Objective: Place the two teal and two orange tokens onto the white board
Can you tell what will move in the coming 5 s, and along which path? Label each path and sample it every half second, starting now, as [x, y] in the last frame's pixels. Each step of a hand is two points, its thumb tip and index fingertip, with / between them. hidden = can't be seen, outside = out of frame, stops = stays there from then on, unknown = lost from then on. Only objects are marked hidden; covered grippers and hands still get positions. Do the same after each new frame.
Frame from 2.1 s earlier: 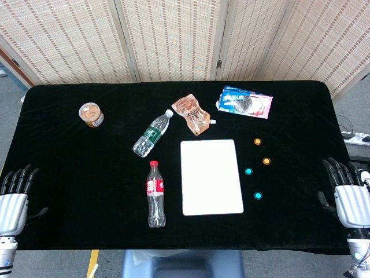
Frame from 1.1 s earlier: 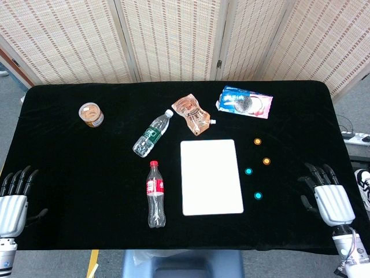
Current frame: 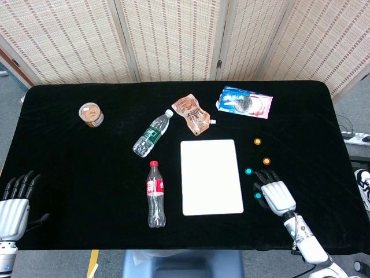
teal round token: [258, 196] [258, 196] [258, 196] [258, 196] [247, 195] [230, 194] [208, 196] [203, 196] stops
right robot hand: [258, 199]/[254, 191] [260, 200]/[256, 192] [259, 200]/[255, 192] [258, 200]/[255, 192] [249, 199]/[245, 191] [232, 198]/[226, 190] [212, 200]/[202, 190] [234, 184]/[225, 170] [255, 178]/[249, 166] [250, 176]/[245, 166] [249, 175]/[246, 167]

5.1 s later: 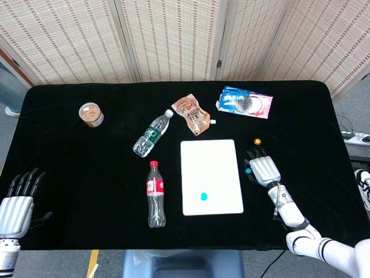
teal round token: [249, 171] [243, 174] [223, 194] [217, 196] stops
orange round token: hidden [267, 161] [267, 161] [267, 161] [267, 161] [267, 161] [267, 161] [267, 161] [267, 161] [267, 161] [244, 166]
right robot hand: [249, 175]/[246, 167] [245, 178]/[240, 171] [226, 199]/[219, 192] [219, 200]/[212, 193] [222, 197]/[214, 188] [245, 180]/[238, 167] [273, 170]/[269, 158] [271, 167]/[268, 157] [267, 166]/[264, 157] [267, 166]/[265, 157] [245, 170]/[241, 162]

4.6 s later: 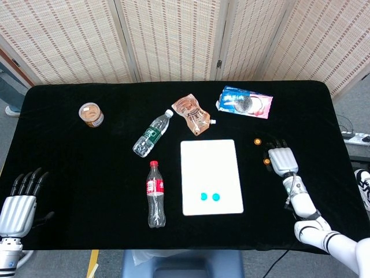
orange round token: [267, 162] [238, 167] [208, 177] [202, 177] stops
right robot hand: [267, 166]/[265, 157] [239, 171]/[235, 163] [210, 181]/[204, 174] [204, 181]/[198, 174] [203, 178]/[195, 168] [231, 160]/[225, 148] [257, 148]/[253, 137] [259, 146]/[256, 137] stops

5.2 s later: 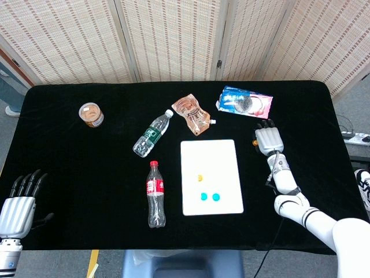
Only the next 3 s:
orange round token: [256, 142] [228, 162] [215, 176] [212, 177] stops
right robot hand: [257, 147]/[254, 138] [230, 166]/[224, 159] [217, 180]/[211, 173] [215, 181]/[208, 174] [213, 180]/[205, 172] [224, 174]/[212, 156] [265, 163]/[257, 140]

